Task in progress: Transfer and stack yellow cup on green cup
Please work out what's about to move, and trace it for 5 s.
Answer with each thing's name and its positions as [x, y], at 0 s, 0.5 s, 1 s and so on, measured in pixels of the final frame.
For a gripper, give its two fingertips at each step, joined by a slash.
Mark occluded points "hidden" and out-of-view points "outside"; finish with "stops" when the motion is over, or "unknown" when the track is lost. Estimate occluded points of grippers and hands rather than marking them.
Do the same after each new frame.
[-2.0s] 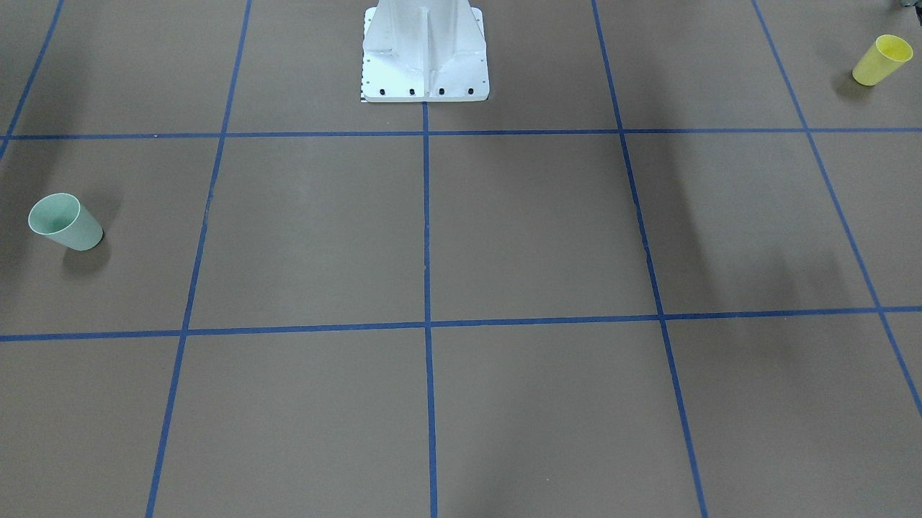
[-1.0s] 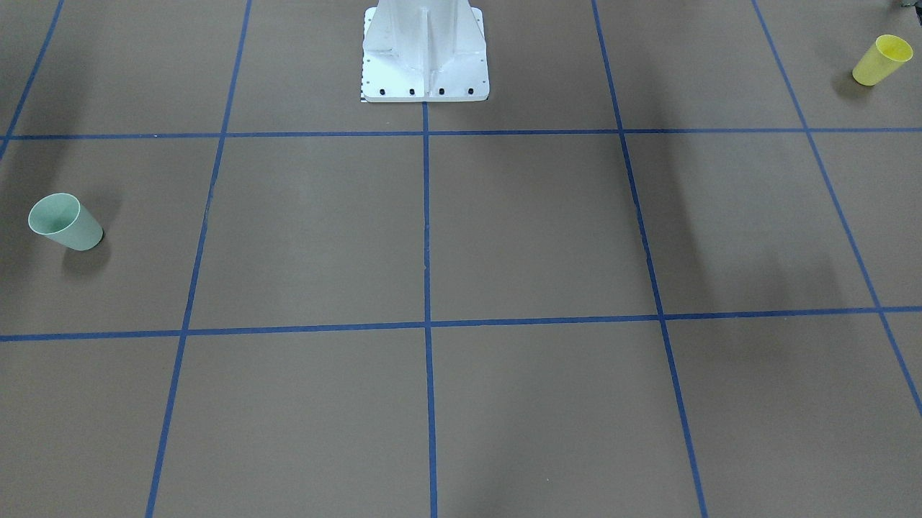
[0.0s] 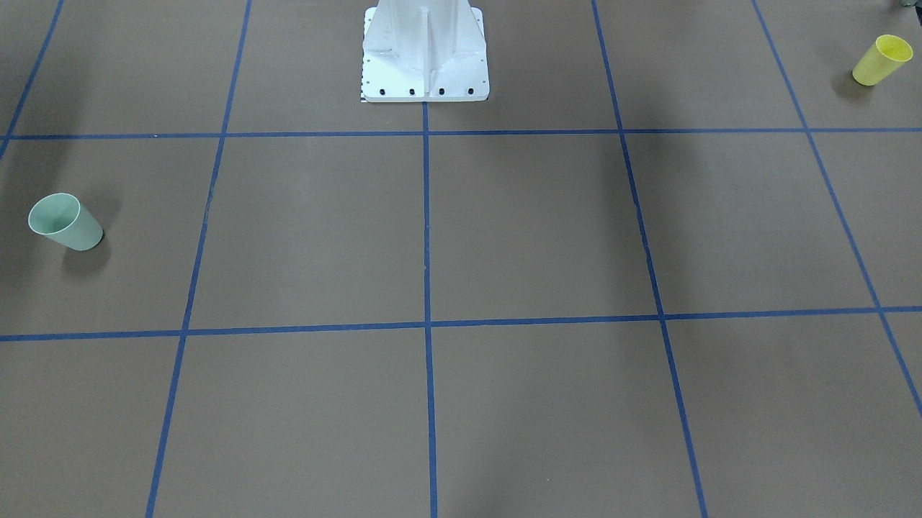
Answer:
robot's left gripper: outside outside outside outside outside outside outside [920, 44]/outside [886, 60]/outside [874, 67]/[912, 91] [855, 63]/[892, 84]

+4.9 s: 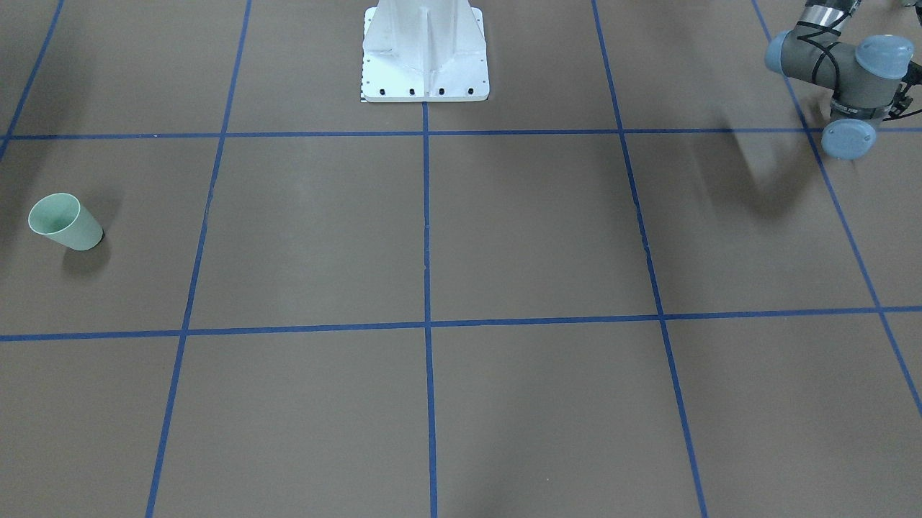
yellow cup: hidden hidden hidden [882, 60] [882, 59] [883, 57] [890, 53] [906, 43] hidden hidden hidden
robot's left gripper: [860, 65]/[897, 86] [857, 59]/[893, 80] [862, 55]/[898, 75] [861, 52]/[897, 70] [863, 49]/[899, 66] [867, 47]/[901, 62] [873, 45]/[898, 59] [917, 12]/outside outside outside outside

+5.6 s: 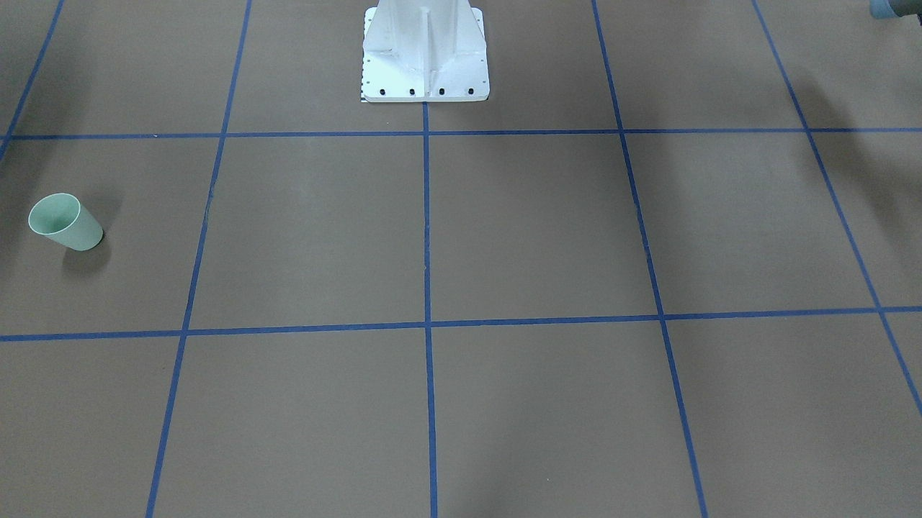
yellow cup: hidden hidden hidden hidden [782, 127] [697, 123] [577, 118] [526, 127] [503, 141] [488, 149] [485, 148]
robot's left gripper: outside outside outside outside [843, 177]/[805, 136] [664, 162]/[648, 119] [549, 154]/[539, 113] [492, 161]/[483, 122] [480, 175]/[470, 135] [474, 184]/[464, 146] [468, 180]/[460, 143]
robot's right gripper: outside outside outside outside outside outside [82, 197]/[31, 227] [273, 170]/[218, 200] [395, 145]/[334, 170] [448, 132]/[384, 151] [450, 135]/[385, 152]

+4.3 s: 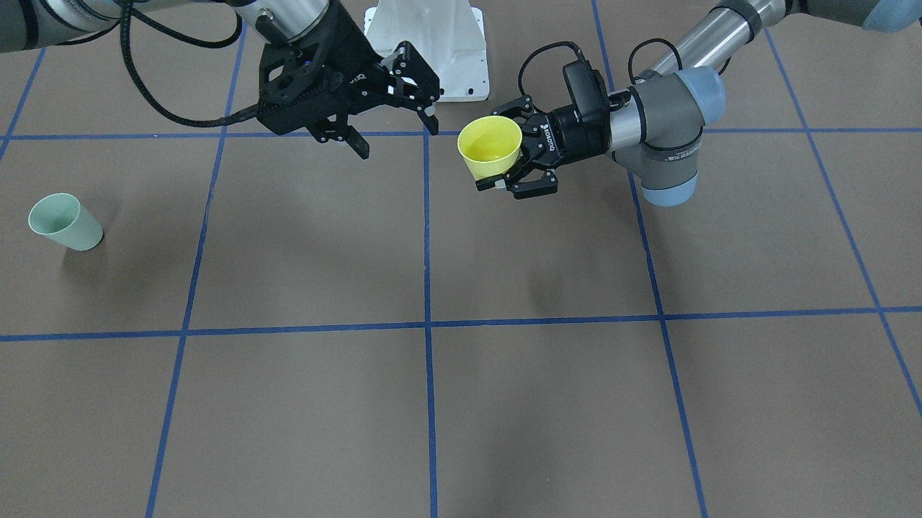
yellow cup: [490, 150] [486, 148] [483, 147] [480, 145] [479, 145] [478, 144] [477, 143] [476, 142] [473, 142] [469, 145] [448, 159]
robot's left gripper: [475, 182]/[465, 144] [471, 182]/[462, 145] [466, 179]/[458, 142] [465, 177]/[457, 140] [465, 177]/[457, 140] [464, 176]/[456, 139] [462, 174]/[454, 137] [460, 171]/[453, 135] [459, 170]/[452, 134] [462, 172]/[453, 124] [464, 173]/[454, 124]
robot's right gripper: [433, 134]/[370, 156] [451, 135]/[386, 151] [449, 131]/[386, 151] [460, 129]/[399, 149] [467, 127]/[409, 148] [468, 133]/[419, 151] [466, 145]/[427, 159] [463, 147]/[432, 159] [453, 152]/[443, 156] [449, 153]/[446, 154] [434, 161]/[431, 162]

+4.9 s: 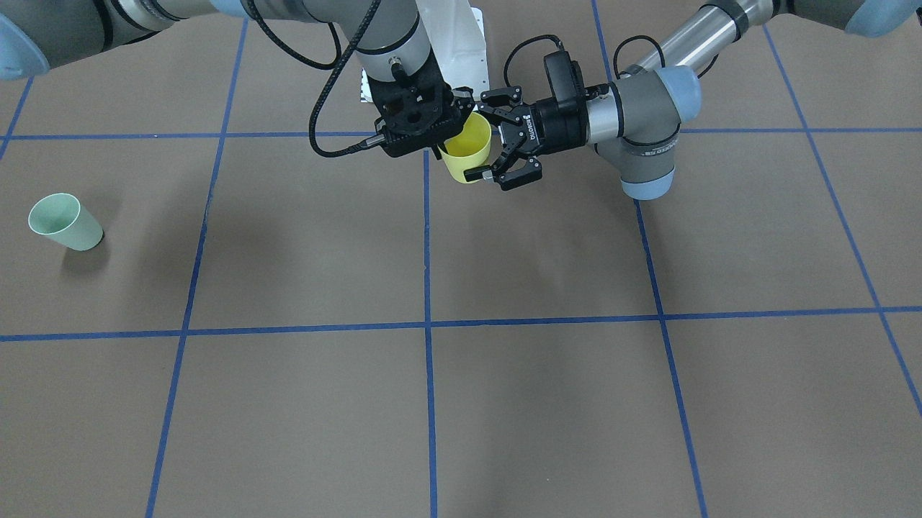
yellow cup: [467, 147] [403, 189] [326, 226] [215, 250] [124, 261] [85, 237] [46, 213] [40, 206] [34, 200] stops
robot's left gripper: [463, 173]/[454, 124] [464, 174]/[455, 125] [484, 195]/[467, 146] [597, 270]/[559, 223] [766, 312]/[705, 270] [920, 279]/[856, 241] outside/[906, 219] outside outside outside outside
robot's right gripper: [443, 156]/[440, 157] [388, 189]/[385, 190] [285, 245]/[282, 245] [180, 275]/[176, 275] [94, 265]/[91, 265] [55, 247]/[52, 248] [18, 217]/[15, 217] outside outside [1, 198]/outside [2, 208]/outside

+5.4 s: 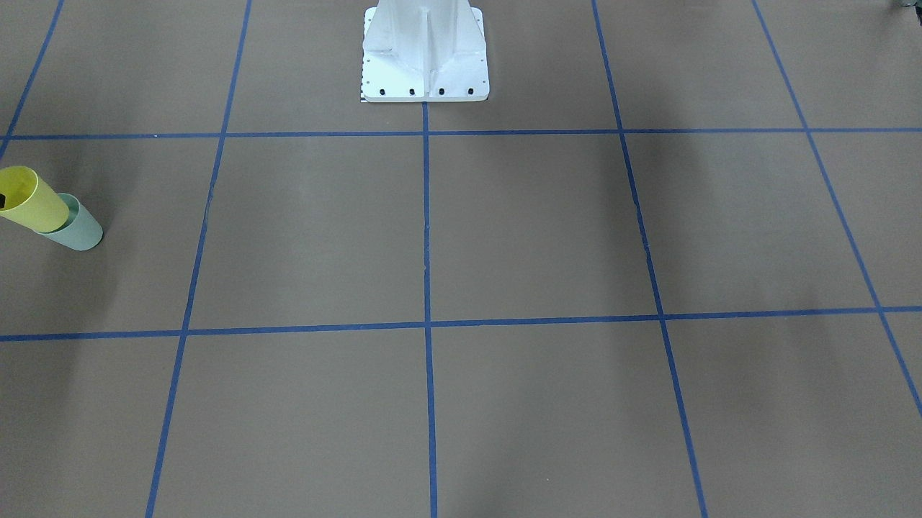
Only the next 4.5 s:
yellow cup: [30, 200] [40, 206] [50, 211] stops
robot's right gripper: [2, 201]/outside [1, 198]/outside [3, 200]/[1, 201] [20, 196]/outside outside outside outside outside stops

